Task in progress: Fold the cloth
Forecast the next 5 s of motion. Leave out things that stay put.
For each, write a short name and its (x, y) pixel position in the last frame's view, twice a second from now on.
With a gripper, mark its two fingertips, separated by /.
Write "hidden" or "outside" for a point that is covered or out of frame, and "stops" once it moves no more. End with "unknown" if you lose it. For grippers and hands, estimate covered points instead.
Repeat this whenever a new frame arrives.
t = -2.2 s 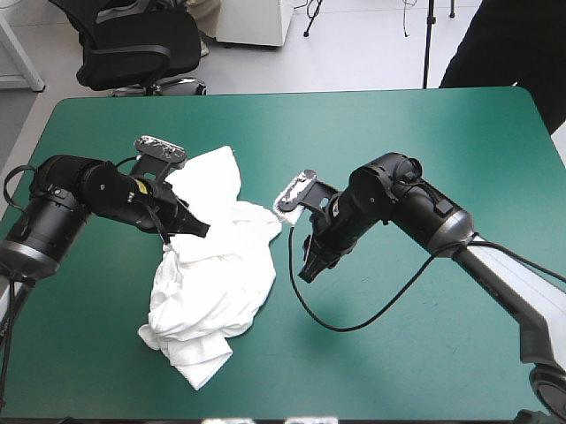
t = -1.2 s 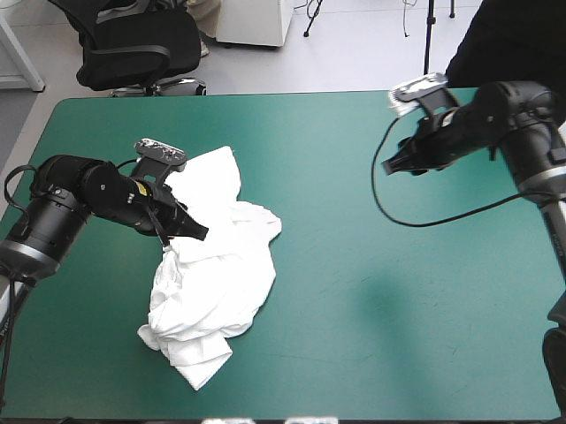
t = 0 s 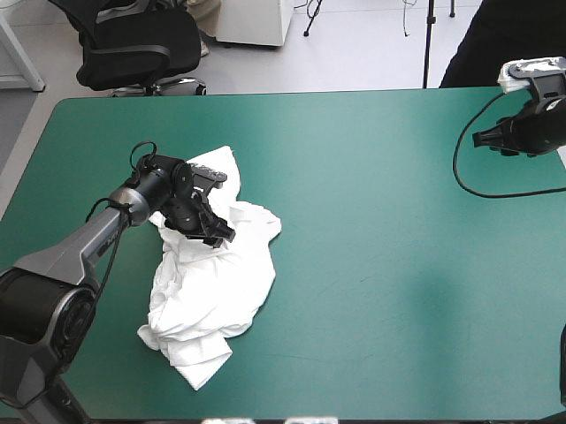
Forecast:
white cloth: (210, 269) (211, 269) (227, 269) (270, 265) (299, 259) stops
left gripper: (227, 224)/(207, 247) (223, 230)/(211, 243) (237, 234)/(233, 239) (290, 235)/(285, 240) (328, 227)/(318, 237) (321, 206)/(301, 228) (250, 188)/(228, 214) (228, 230)/(207, 254) (222, 259)/(205, 278) (225, 271)/(218, 279) (224, 273)/(218, 278)
right gripper: (497, 122)/(505, 155) (496, 121)/(504, 153) (495, 120)/(502, 152) (493, 119)/(501, 152) (492, 119)/(501, 152) (491, 120)/(500, 152) (486, 122)/(496, 155) (486, 122)/(496, 155) (486, 123)/(496, 155) (462, 131)/(477, 161) (410, 183)/(426, 209)

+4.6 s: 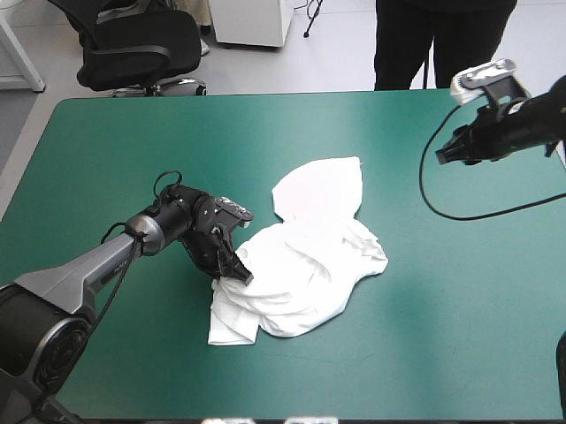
white cloth: (302, 257) (302, 257) (302, 257) (302, 257) (301, 243) (298, 203) (298, 161) (299, 177) (299, 250) (307, 277) (310, 259)
left gripper: (224, 273)/(218, 278) (224, 273)/(218, 278) (224, 273)/(218, 278) (224, 273)/(218, 278) (217, 251)/(212, 257) (196, 188)/(192, 194) (144, 113)/(143, 122) (106, 114)/(110, 125) (139, 204)/(143, 214) (183, 240)/(183, 247) (198, 217)/(196, 223)
right gripper: (455, 133)/(471, 163) (403, 192)/(418, 217) (367, 236)/(380, 254) (367, 247)/(375, 256) (374, 225)/(379, 231) (390, 147)/(392, 155) (453, 81)/(453, 91) (499, 87)/(497, 98) (449, 166)/(448, 176) (393, 198)/(395, 205) (364, 183)/(367, 189)

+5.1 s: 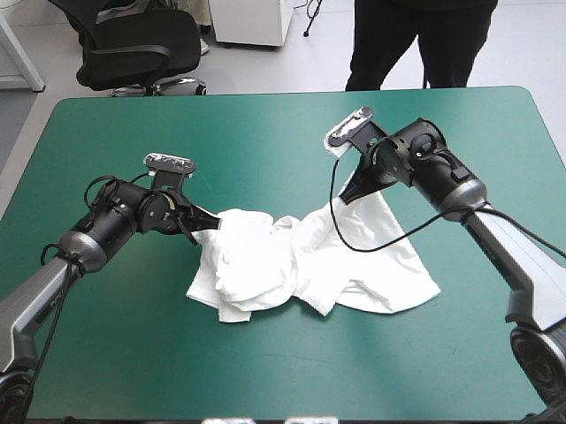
white cloth: (310, 257) (308, 253) (308, 253) (308, 253) (308, 253) (308, 253) (308, 253) (308, 253) (308, 253) (308, 253) (298, 234)
left gripper: (198, 214)/(196, 220) (203, 209)/(201, 216) (192, 198)/(178, 224) (186, 242)/(171, 270) (190, 257)/(178, 280) (197, 268)/(188, 283) (203, 279)/(198, 287) (204, 281)/(200, 287) (204, 281)/(200, 287) (204, 281)/(200, 287) (194, 216)/(191, 223)
right gripper: (361, 182)/(364, 187) (360, 182)/(367, 188) (381, 153)/(399, 178) (419, 176)/(439, 206) (425, 196)/(445, 226) (426, 215)/(445, 245) (426, 235)/(446, 263) (416, 250)/(434, 274) (405, 263)/(421, 283) (411, 273)/(419, 283) (421, 196)/(423, 203)

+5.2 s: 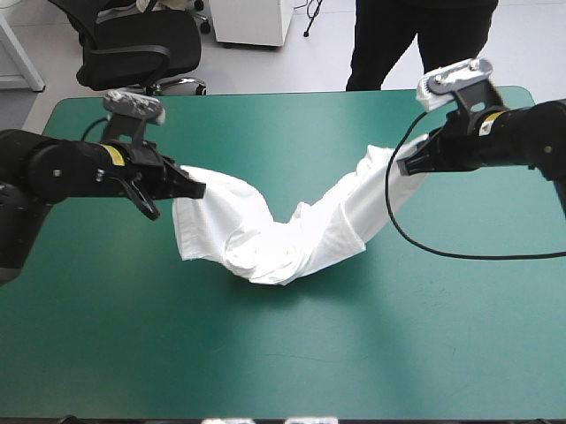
white cloth: (292, 221) (286, 169) (287, 203) (286, 267) (290, 259) (293, 253) stops
left gripper: (187, 170)/(185, 178) (95, 57)/(97, 69) outside (117, 144)/(119, 155) (145, 159)/(144, 166) (171, 170)/(164, 176) (185, 159)/(165, 174) (192, 173)/(165, 193) (193, 205)/(164, 227) (193, 237)/(164, 261) (194, 258)/(167, 276)
right gripper: (427, 139)/(427, 147) (463, 32)/(463, 42) (527, 25)/(526, 38) (441, 140)/(442, 150) (418, 146)/(420, 153) (400, 149)/(405, 156) (410, 136)/(419, 157) (421, 133)/(432, 160) (432, 136)/(444, 166) (443, 140)/(456, 172) (454, 145)/(468, 178)

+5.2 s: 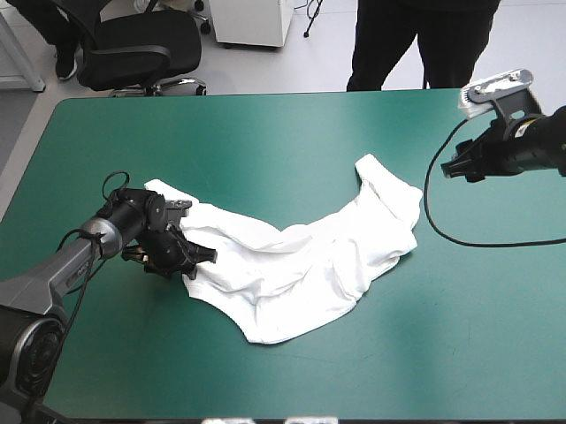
white cloth: (293, 253) (292, 252) (292, 252) (293, 251) (294, 229) (284, 179) (262, 181) (284, 226) (297, 242) (302, 246) (301, 243)
left gripper: (194, 262)/(169, 276) (186, 268)/(180, 274) (186, 269)/(180, 274) (186, 258)/(181, 264) (171, 212)/(168, 219) (112, 128)/(114, 138) (30, 70)/(36, 85) (58, 113)/(62, 127) (140, 178)/(139, 186) (181, 195)/(174, 204) (192, 177)/(181, 193)
right gripper: (457, 148)/(472, 181) (418, 195)/(432, 221) (404, 202)/(412, 219) (410, 206)/(414, 211) (422, 164)/(425, 170) (453, 84)/(454, 93) (500, 61)/(498, 73) (503, 109)/(502, 121) (438, 141)/(439, 150) (413, 145)/(416, 158) (418, 129)/(424, 149)

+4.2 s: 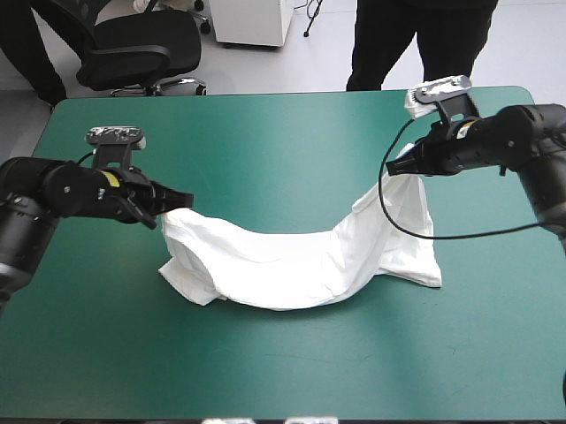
white cloth: (302, 248) (302, 245) (301, 242) (301, 239) (301, 239) (301, 239) (301, 239) (301, 239) (301, 239) (301, 239) (296, 231)
left gripper: (174, 205)/(171, 211) (186, 187)/(177, 200) (197, 170)/(183, 188) (196, 162)/(177, 187) (181, 214)/(161, 240) (186, 254)/(164, 267) (185, 262)/(166, 267) (182, 261)/(172, 266) (180, 261)/(175, 266) (180, 261)/(175, 266) (166, 234)/(162, 240)
right gripper: (410, 155)/(412, 163) (415, 139)/(419, 154) (420, 123)/(427, 145) (428, 115)/(438, 145) (445, 135)/(459, 168) (453, 146)/(468, 180) (444, 176)/(458, 208) (425, 225)/(439, 252) (412, 262)/(424, 280) (418, 272)/(423, 279) (425, 212)/(428, 219)

